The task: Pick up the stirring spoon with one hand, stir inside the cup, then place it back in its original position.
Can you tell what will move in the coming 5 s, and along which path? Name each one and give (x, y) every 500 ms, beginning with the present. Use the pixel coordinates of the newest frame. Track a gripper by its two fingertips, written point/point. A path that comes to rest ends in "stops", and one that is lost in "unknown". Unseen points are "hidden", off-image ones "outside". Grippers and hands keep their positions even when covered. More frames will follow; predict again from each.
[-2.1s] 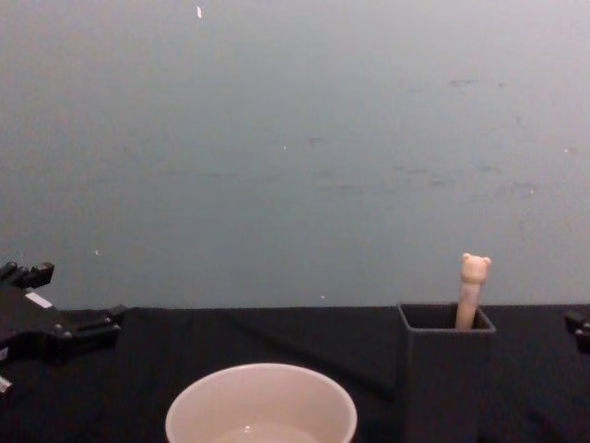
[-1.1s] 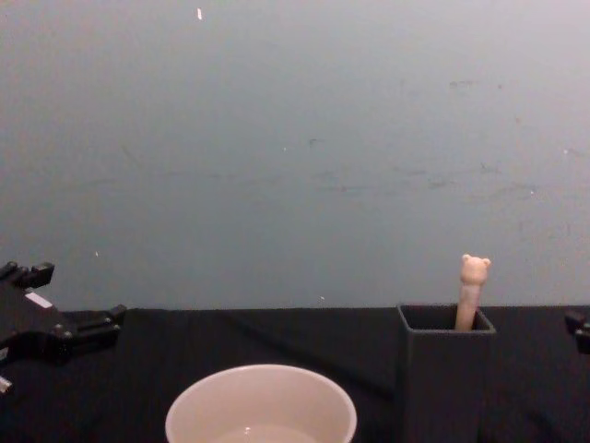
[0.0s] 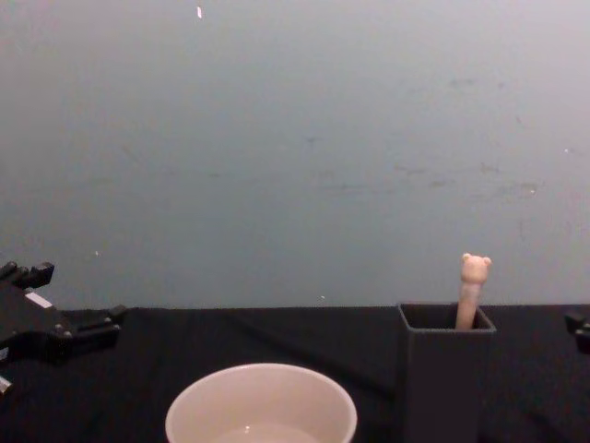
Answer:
spoon with bear-shaped handle: (462, 343) (462, 343) (462, 343) (462, 343) (462, 343) (462, 343) (462, 343) (462, 343) (461, 344) (458, 331) (456, 274)
robot's right gripper: (576, 321)/outside (576, 321)/outside (574, 317)/outside (546, 288)/outside (486, 296)/(533, 268) (438, 299)/(484, 270) (434, 292)/(480, 264) (437, 290)/(476, 267) (449, 283)/(466, 273) (454, 277)/(464, 270) (457, 206)/(467, 201)

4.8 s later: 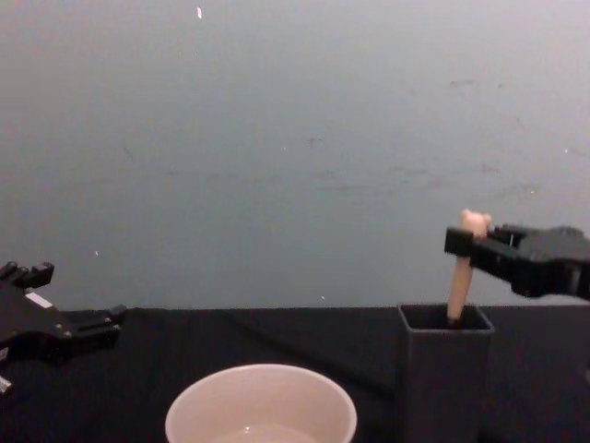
spoon with bear-shaped handle: (454, 311) (458, 218) (396, 190) (324, 237) (284, 303) (269, 347) (277, 353) (294, 375) (252, 378) (278, 357) (302, 354)
robot's right gripper: (454, 241)/(465, 235) (470, 137)/(481, 133) (423, 87)/(434, 83) (321, 154)/(333, 148) (271, 240)/(283, 230) (257, 284)/(268, 273) (266, 285)/(278, 274) (286, 301)/(297, 289) (242, 304)/(254, 291) (270, 279)/(282, 269) (289, 281)/(301, 271)

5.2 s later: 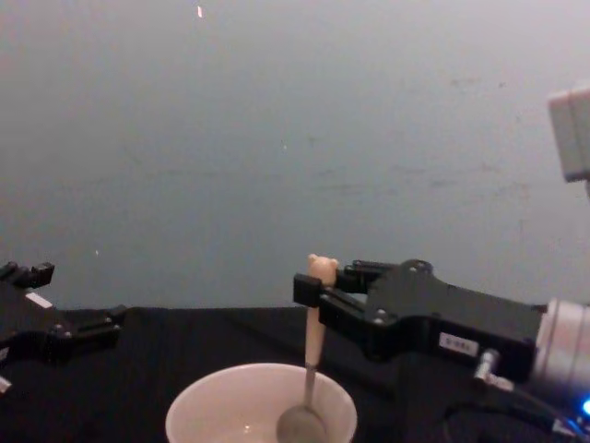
spoon with bear-shaped handle: (311, 357) (283, 403) (258, 373) (278, 360) (279, 358) (272, 358) (266, 358) (277, 366) (276, 385) (276, 405) (274, 364)
robot's right gripper: (303, 285)/(314, 274) (276, 326)/(288, 313) (237, 299)/(250, 287) (271, 287)/(284, 276) (298, 295)/(310, 284) (262, 328)/(273, 314) (246, 290)/(258, 279) (273, 288)/(286, 277) (298, 290)/(310, 279) (267, 329)/(279, 315) (242, 283)/(255, 272)

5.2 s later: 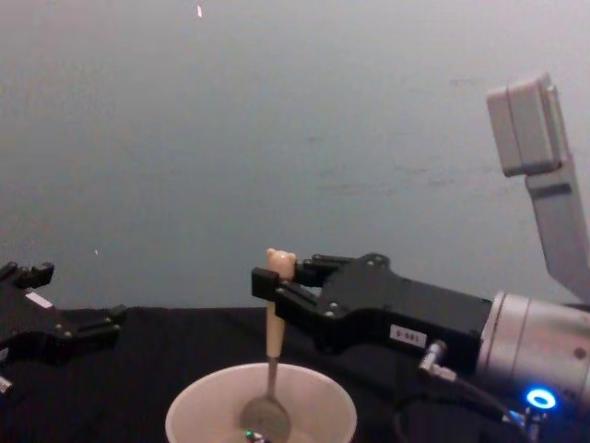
spoon with bear-shaped handle: (273, 348) (289, 332) (333, 208) (425, 174) (470, 211) (463, 263) (459, 304) (457, 328) (459, 341) (460, 346) (460, 347)
robot's right gripper: (260, 279)/(273, 269) (281, 261)/(293, 251) (330, 126)/(343, 119) (431, 82)/(442, 74) (478, 135)/(488, 127) (464, 189)/(475, 183) (456, 233)/(467, 228) (455, 261)/(467, 257) (455, 281)/(467, 277) (451, 279)/(469, 272) (437, 281)/(479, 266)

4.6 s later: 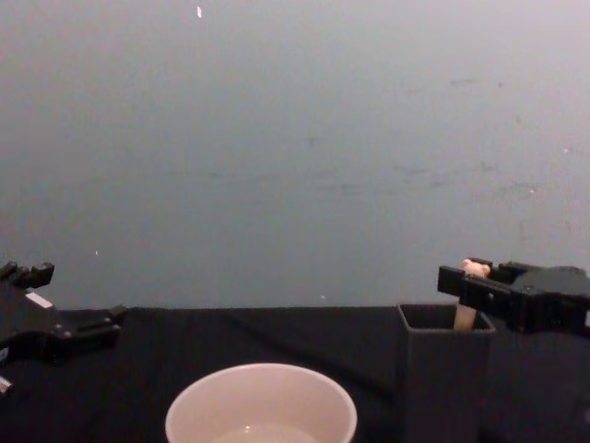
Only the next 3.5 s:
robot's right gripper: (448, 279)/(470, 271) (435, 282)/(482, 265) (453, 215)/(510, 201) (521, 235)/outside (513, 319)/(580, 297) (513, 314)/(580, 293) stops

